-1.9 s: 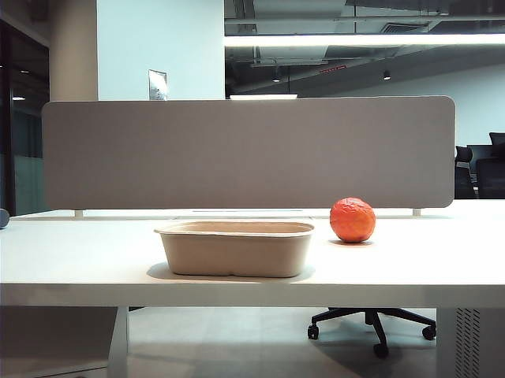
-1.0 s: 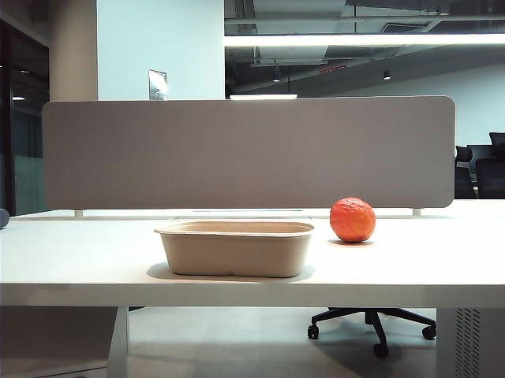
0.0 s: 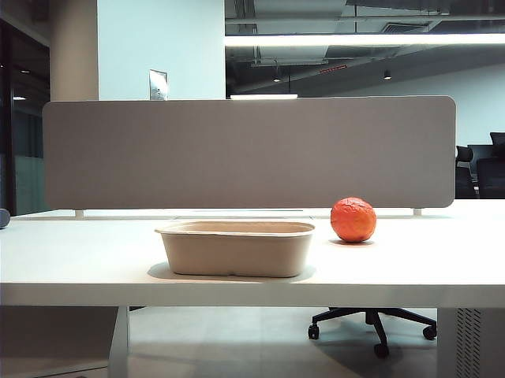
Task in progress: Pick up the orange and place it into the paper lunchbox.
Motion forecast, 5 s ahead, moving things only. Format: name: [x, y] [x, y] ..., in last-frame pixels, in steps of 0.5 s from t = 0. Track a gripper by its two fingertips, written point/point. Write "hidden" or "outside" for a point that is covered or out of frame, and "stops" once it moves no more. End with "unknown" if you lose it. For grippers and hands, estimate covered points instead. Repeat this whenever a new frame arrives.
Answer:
beige paper lunchbox: [235, 248] [235, 248] [235, 248] [235, 248] [235, 248] [237, 247] [241, 244] [247, 241] [253, 237] stops
robot's left gripper: outside outside outside [188, 47]/[188, 47] [167, 180]/[167, 180] [170, 245]/[170, 245] [217, 246]/[217, 246] [204, 244]/[204, 244] [218, 227]/[218, 227] [214, 230]/[214, 230] [157, 9]/[157, 9]
robot's right gripper: outside outside outside outside [407, 12]/[408, 13] [402, 17]/[403, 18] [403, 16]/[404, 17] [403, 16]/[404, 17] [404, 11]/[405, 11] [404, 10]/[405, 11] [346, 61]/[394, 70]

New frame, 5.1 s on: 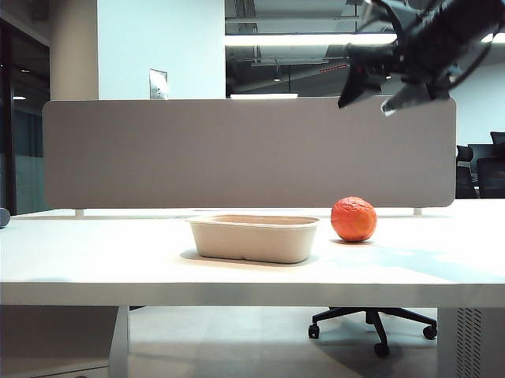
wrinkled orange: [353, 220] [353, 220] [353, 220] [353, 220] [354, 214] [347, 113] [294, 137] [269, 184] [266, 203] [264, 219] [278, 228]
robot's right gripper: [336, 106]/[380, 111] [338, 139]/[379, 147] [323, 172]/[361, 175] [325, 212]/[365, 214] [330, 214]/[362, 216] [327, 122]/[357, 129] [242, 114]/[272, 124] [242, 177]/[271, 181] [239, 201]/[268, 203] [231, 202]/[268, 205] [275, 104]/[275, 104]

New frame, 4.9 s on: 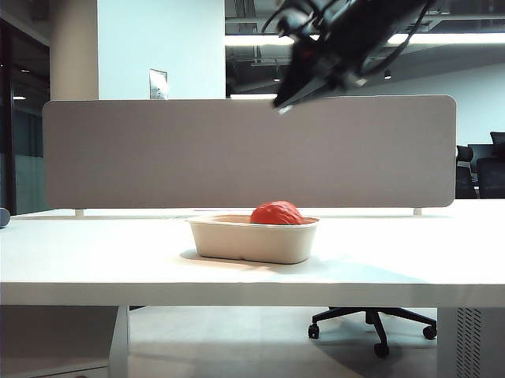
robot's left gripper: outside outside outside [162, 34]/[162, 34] [134, 67]/[134, 67] [39, 47]/[39, 47] outside outside stops
robot's right gripper: [268, 107]/[273, 108] [300, 83]/[302, 84] [411, 31]/[412, 32] [463, 18]/[464, 19] outside outside outside outside outside outside outside

